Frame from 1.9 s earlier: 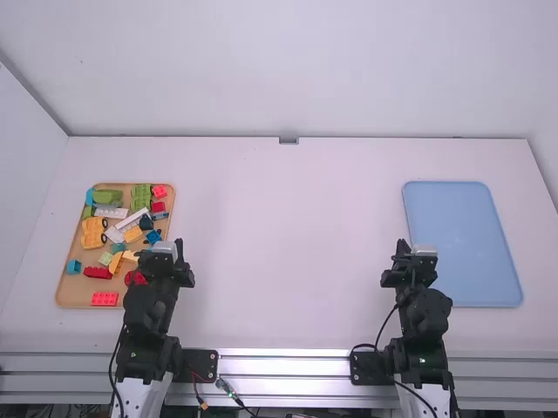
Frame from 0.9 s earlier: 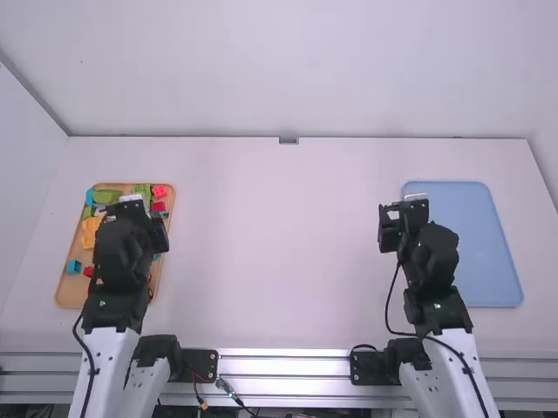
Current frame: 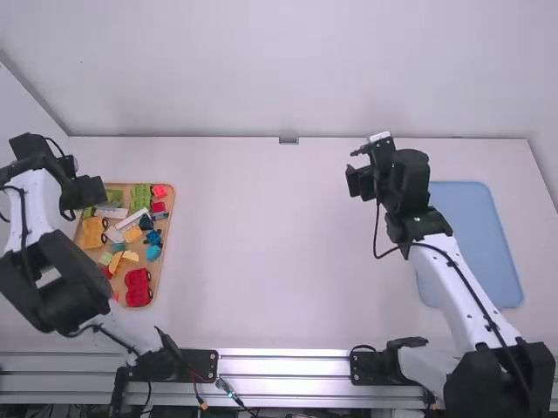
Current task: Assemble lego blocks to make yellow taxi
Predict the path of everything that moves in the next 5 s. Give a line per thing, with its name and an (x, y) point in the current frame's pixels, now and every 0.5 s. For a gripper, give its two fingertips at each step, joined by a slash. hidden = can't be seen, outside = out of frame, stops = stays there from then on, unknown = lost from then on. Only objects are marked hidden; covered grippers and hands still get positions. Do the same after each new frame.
yellow wheeled car base: (94, 233) (94, 233) (94, 233) (94, 233) (94, 233) (94, 233) (104, 210) (168, 196) (263, 224) (291, 252) (291, 252)
robot's left gripper: (62, 209)/(100, 198) (63, 229)/(101, 221) (68, 233)/(100, 228) (77, 238)/(104, 234) (80, 244)/(104, 239) (83, 242)/(102, 239) (84, 238)/(103, 233) (155, 185)/(173, 194) (262, 218)/(266, 237) (285, 241)/(286, 260) (275, 233)/(280, 265)
robot's right gripper: (349, 166)/(386, 152) (344, 160)/(383, 147) (340, 159)/(378, 145) (340, 159)/(378, 145) (340, 159)/(378, 144) (340, 159)/(378, 144) (340, 159)/(378, 145) (340, 165)/(377, 151) (345, 177)/(384, 162) stops

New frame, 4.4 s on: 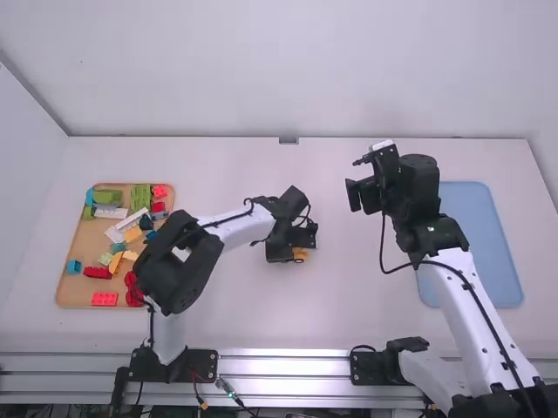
robot's left gripper: (283, 240)/(284, 259) (276, 237)/(280, 269) (227, 192)/(249, 218) (123, 214)/(159, 205) (113, 264)/(139, 236) (122, 268)/(141, 243) (127, 271)/(143, 248) (130, 269)/(142, 252) (132, 269)/(141, 256) (134, 264)/(139, 258) (135, 263)/(139, 257)
robot's right gripper: (347, 180)/(386, 165) (347, 179)/(386, 164) (347, 178)/(386, 163) (341, 175)/(380, 159) stops

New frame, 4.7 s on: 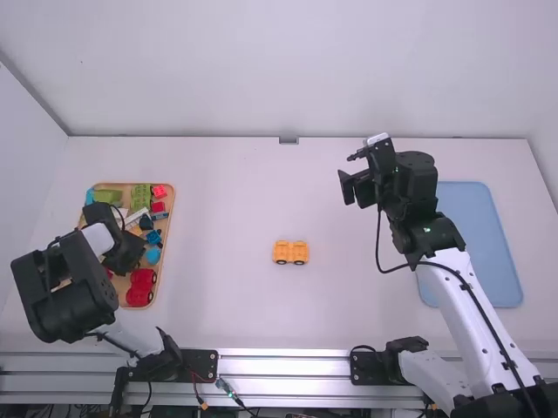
yellow curved block: hidden hidden (221, 185) (243, 187) (280, 190) (288, 192) (289, 192) (289, 192) (292, 192) (328, 226) (330, 246)
robot's left gripper: (134, 264)/(139, 257) (134, 249)/(138, 244) (171, 198)/(178, 197) (266, 194)/(271, 199) (278, 191)/(283, 195) (281, 194)/(286, 198) (281, 193)/(286, 198) (280, 192)/(286, 198) (269, 189)/(295, 212) (237, 168)/(267, 184) (228, 172)/(257, 186)
robot's right gripper: (339, 171)/(378, 154) (338, 170)/(378, 155) (301, 168)/(328, 153) (288, 176)/(302, 169) (285, 185)/(296, 181) (277, 192)/(287, 187) (279, 192)/(286, 189) (280, 190)/(285, 188) (289, 188)/(295, 186) (323, 217)/(333, 217) (324, 241)/(333, 238)

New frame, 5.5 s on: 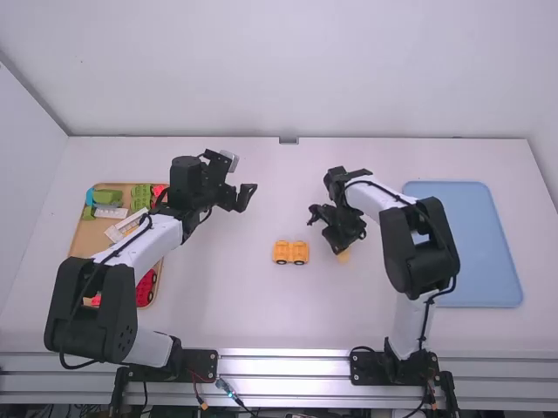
yellow curved block: (343, 254) (337, 247) (336, 247) (335, 247) (335, 247) (334, 247) (333, 246) (333, 245) (324, 245) (310, 245) (298, 246)
robot's left gripper: (227, 172)/(256, 186) (227, 172)/(255, 187) (227, 177)/(255, 191) (226, 181)/(254, 193) (257, 205)/(266, 237) (286, 230)/(283, 263) (293, 231)/(290, 264) (292, 231)/(289, 264) (290, 236)/(289, 269) (297, 244)/(295, 267) (296, 246)/(296, 264)
robot's right gripper: (336, 252)/(343, 247) (332, 247)/(332, 237) (329, 259)/(326, 235) (319, 239)/(320, 210) (341, 238)/(345, 206) (332, 257)/(335, 224) (333, 259)/(334, 237) (332, 252)/(333, 242) (319, 251)/(318, 241) (295, 250)/(294, 240) (295, 252)/(295, 242)

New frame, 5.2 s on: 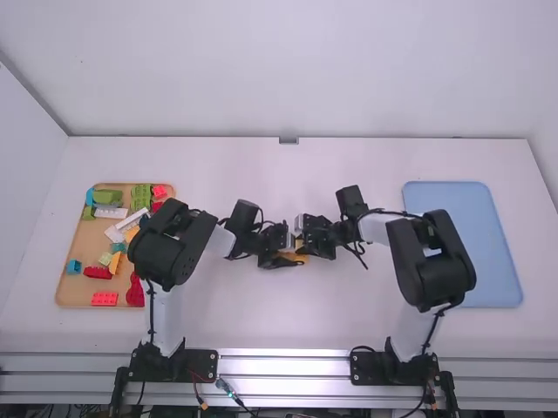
robot's left gripper: (296, 244)/(296, 262) (296, 243)/(296, 261) (296, 243)/(296, 261) (296, 243)/(296, 261) (296, 243)/(296, 261) (295, 241)/(296, 259) (294, 235)/(296, 266) (247, 217)/(261, 246) (117, 239)/(151, 220) (98, 237)/(133, 223) (128, 217)/(142, 231)
robot's right gripper: (296, 251)/(296, 241) (297, 253)/(297, 243) (297, 253)/(298, 243) (299, 245)/(299, 240) (295, 247)/(295, 247) (294, 245)/(294, 245) (310, 232)/(324, 204) (305, 229)/(320, 200) (301, 223)/(317, 194) (304, 216)/(323, 189) (311, 203)/(335, 181)

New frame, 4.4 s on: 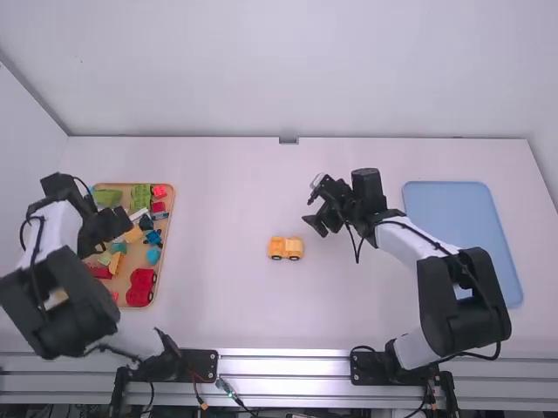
yellow rectangular brick: (133, 234) (133, 234) (133, 234) (133, 234) (134, 233) (135, 233) (135, 233) (137, 233) (138, 233) (163, 211) (199, 189)
robot's left gripper: (97, 246)/(130, 227) (126, 217)/(145, 230) (120, 226)/(130, 240) (127, 233)/(134, 246) (129, 232)/(136, 244) (128, 227)/(136, 239) (130, 229)/(137, 241) (131, 234)/(137, 245) (133, 234)/(137, 241) (138, 213)/(143, 220) (206, 187)/(207, 195)
robot's right gripper: (304, 217)/(323, 190) (308, 205)/(331, 182) (312, 195)/(338, 176) (311, 191)/(336, 172) (311, 191)/(336, 173) (310, 193)/(335, 174) (310, 193)/(335, 175) (310, 193)/(335, 175) (309, 194)/(334, 175) (298, 195)/(322, 173) (281, 197)/(298, 168)

